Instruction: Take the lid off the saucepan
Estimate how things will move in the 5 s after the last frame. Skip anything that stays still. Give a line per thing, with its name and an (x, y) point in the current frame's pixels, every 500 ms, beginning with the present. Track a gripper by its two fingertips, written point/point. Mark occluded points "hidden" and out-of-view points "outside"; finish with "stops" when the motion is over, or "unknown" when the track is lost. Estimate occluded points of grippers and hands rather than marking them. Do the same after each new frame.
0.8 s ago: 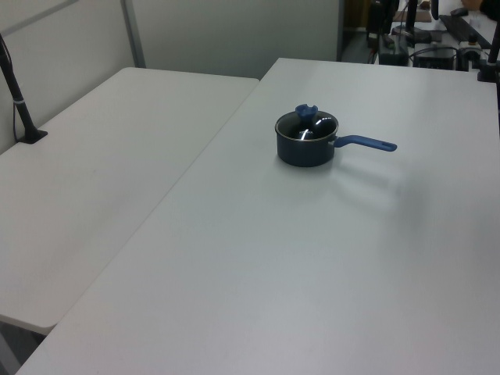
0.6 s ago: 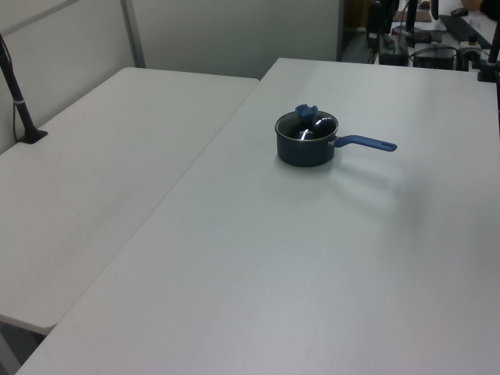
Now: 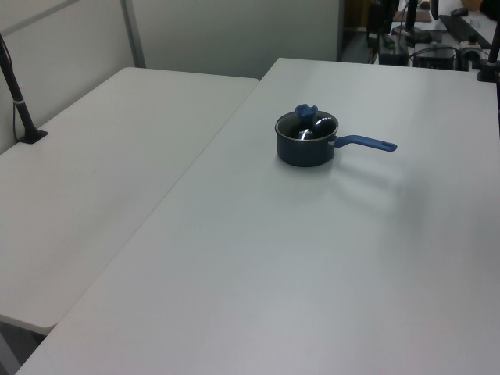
glass lid with blue knob: (306, 124) (306, 124) (306, 124) (306, 124) (306, 124) (306, 124) (306, 124) (305, 107) (334, 118) (373, 165) (394, 201)
gripper: (385, 34)/(373, 48) (379, 41)/(369, 56) (340, 77)/(320, 89) (323, 96)/(303, 107) (318, 104)/(299, 116) (316, 109)/(297, 120) (313, 114)/(299, 123) (310, 94)/(296, 102) (333, 99)/(323, 110) (380, 149)/(374, 165) (395, 185)/(391, 203)

